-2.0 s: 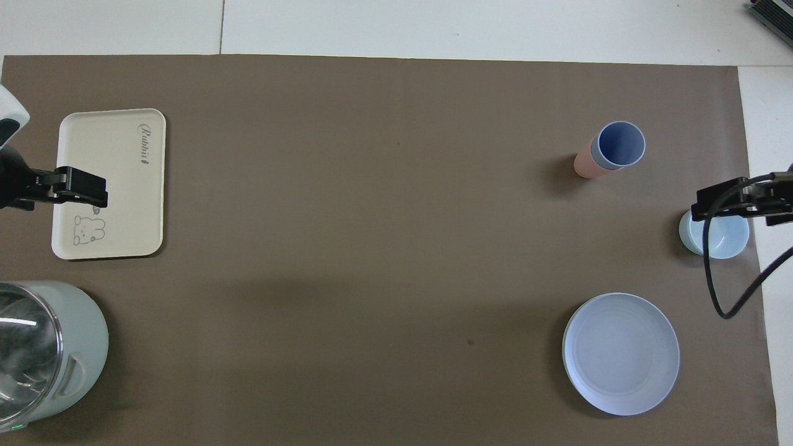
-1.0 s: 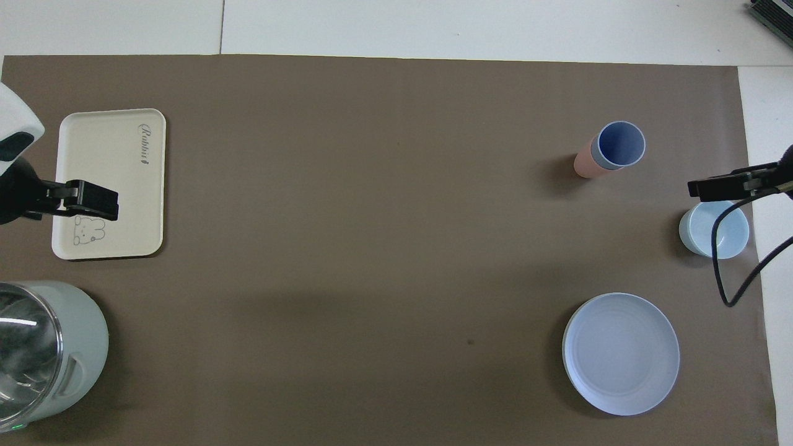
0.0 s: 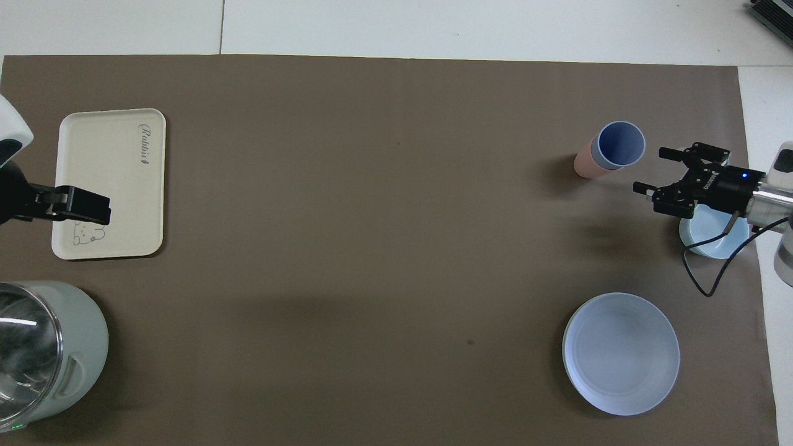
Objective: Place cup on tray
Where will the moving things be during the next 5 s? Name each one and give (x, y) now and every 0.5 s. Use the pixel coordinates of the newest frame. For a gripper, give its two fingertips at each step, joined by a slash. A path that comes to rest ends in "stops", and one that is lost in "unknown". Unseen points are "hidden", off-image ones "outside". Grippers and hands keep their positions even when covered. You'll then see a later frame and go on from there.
blue cup: (613, 147) (613, 147) (611, 143) (608, 144) (608, 144) (611, 133) (568, 142) (488, 172) (460, 193) (452, 200) (454, 201)
pink cup: (605, 154) (605, 154) (602, 150) (600, 151) (601, 150) (609, 143) (573, 157) (502, 189) (475, 209) (467, 214) (467, 214)
robot's left gripper: (102, 216)/(29, 213) (102, 217)/(30, 214) (101, 217)/(28, 214) (100, 217)/(28, 214) (103, 218)/(31, 215) (99, 218)/(27, 216) (140, 222)/(78, 227) (258, 193)/(215, 228) (378, 177)/(345, 222) (407, 178)/(378, 221) (440, 200)/(415, 233)
robot's right gripper: (659, 153)/(635, 185) (638, 146)/(614, 177) (622, 139)/(596, 168) (603, 134)/(577, 164) (602, 132)/(578, 160) (618, 122)/(593, 155) (575, 139)/(546, 175) (503, 164)/(472, 203) (477, 186)/(448, 229) stops

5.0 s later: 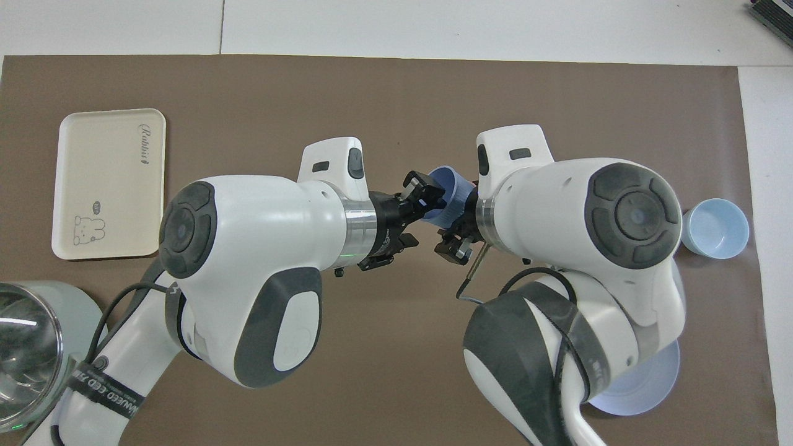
blue cup: (454, 201) (454, 200) (447, 181) (372, 113) (242, 120) (140, 161) (78, 167) (84, 155) stops
pink cup: (467, 214) (467, 214) (471, 209) (472, 207) (540, 155) (603, 131) (619, 141) (608, 152) stops
robot's left gripper: (440, 200)/(413, 236) (430, 209)/(428, 212) (416, 192)/(414, 195) (318, 117)/(317, 120) (205, 122)/(203, 124) (82, 166)/(79, 168) (44, 163)/(41, 164) (55, 151)/(52, 152) (52, 151)/(49, 153) (62, 143)/(35, 157) (52, 149)/(19, 165)
robot's right gripper: (475, 188)/(446, 231) (476, 188)/(447, 230) (480, 183)/(450, 226) (483, 182)/(453, 223) (554, 129)/(519, 164) (610, 108)/(582, 137) (622, 123)/(600, 153) (608, 136)/(588, 165) (626, 123)/(602, 155) (679, 127)/(649, 157) (674, 141)/(631, 164)

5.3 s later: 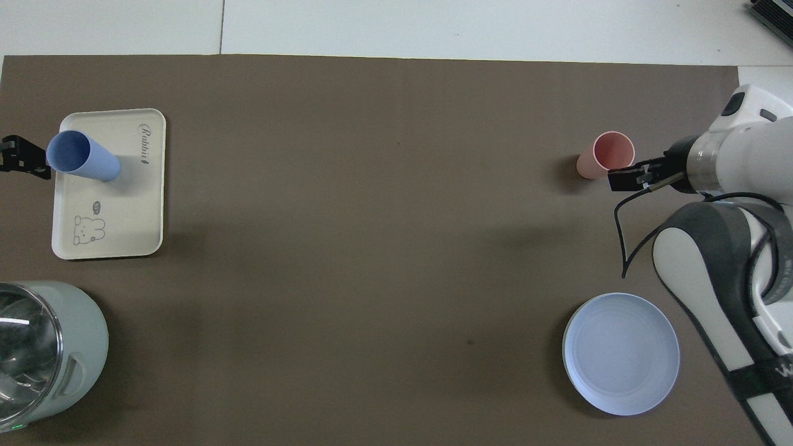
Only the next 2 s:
robot's left gripper: (41, 172)/outside (79, 195)/(9, 194) (104, 204)/(34, 202) (112, 182)/(45, 181) (105, 183)/(38, 182)
robot's right gripper: (665, 155)/(614, 173) (733, 187)/(668, 195) (780, 210)/(709, 212) (778, 219)/(708, 221) (774, 219)/(703, 221)

